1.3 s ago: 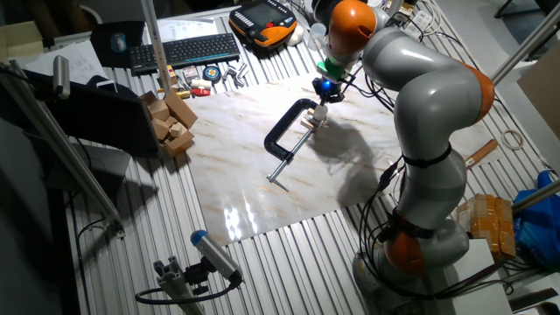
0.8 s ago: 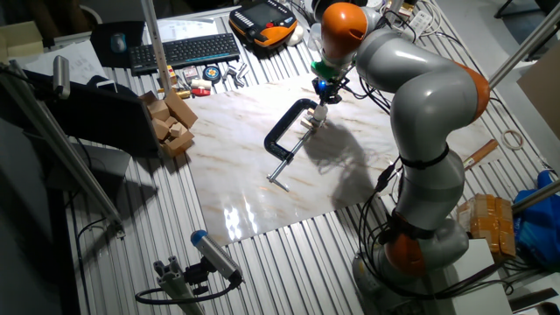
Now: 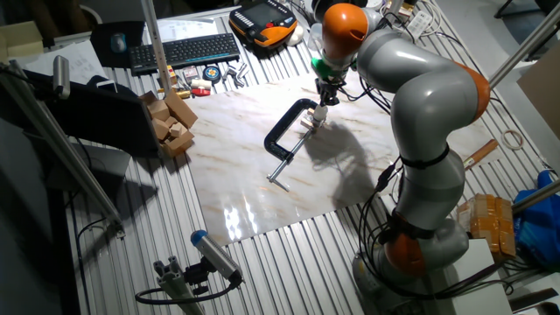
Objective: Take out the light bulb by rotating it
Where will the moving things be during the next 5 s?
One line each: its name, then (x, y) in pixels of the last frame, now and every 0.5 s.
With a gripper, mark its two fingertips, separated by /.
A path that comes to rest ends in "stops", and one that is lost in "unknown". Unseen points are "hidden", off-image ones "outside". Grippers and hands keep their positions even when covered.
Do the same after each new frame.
gripper: (322, 105)/(322, 105) (322, 105)/(322, 105) (322, 105)/(322, 105) (322, 105)/(322, 105) (322, 105)/(322, 107) (324, 102)/(321, 109) (327, 99)/(318, 111) (330, 97)/(316, 110) stops

